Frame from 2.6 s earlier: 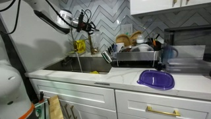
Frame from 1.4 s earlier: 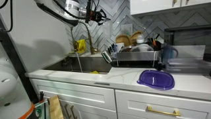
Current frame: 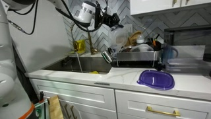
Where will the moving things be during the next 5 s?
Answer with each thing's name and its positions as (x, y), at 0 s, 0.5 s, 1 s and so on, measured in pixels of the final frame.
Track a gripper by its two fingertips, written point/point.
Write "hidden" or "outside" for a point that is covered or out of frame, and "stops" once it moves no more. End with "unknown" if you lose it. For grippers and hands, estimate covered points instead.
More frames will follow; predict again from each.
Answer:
clear plastic container: (118, 37) (122, 41) (126, 44) stops
gripper: (123, 26)/(123, 27) (127, 33)/(127, 33) (129, 32)/(128, 35) (124, 23)/(120, 31) (111, 25)/(105, 31) (105, 34)/(99, 36) (104, 37)/(97, 38) (101, 43)/(95, 42) (101, 43)/(95, 41) (100, 44)/(95, 41) (99, 44)/(94, 41)

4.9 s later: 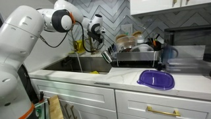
gripper: (100, 45)/(94, 41) (99, 44)/(93, 41) (97, 45)/(91, 41) (97, 45)/(91, 41) (98, 45)/(92, 43) (99, 44)/(93, 42) (98, 45)/(92, 43) (97, 45)/(90, 42) (97, 45)/(90, 43) stops

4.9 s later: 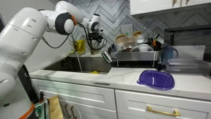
gripper: (98, 45)/(92, 43) (97, 45)/(90, 44) (98, 44)/(91, 43) (101, 45)/(95, 45) (99, 46)/(97, 45) (99, 45)/(98, 45) (98, 45)/(97, 45) (98, 45)/(97, 45) (98, 45)/(97, 45) (97, 45)/(96, 45) (96, 43)/(91, 43)

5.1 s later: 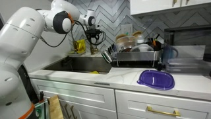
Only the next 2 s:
gripper: (97, 42)/(91, 43) (100, 40)/(92, 40) (103, 35)/(96, 35) (101, 34)/(93, 33) (96, 37)/(87, 33)

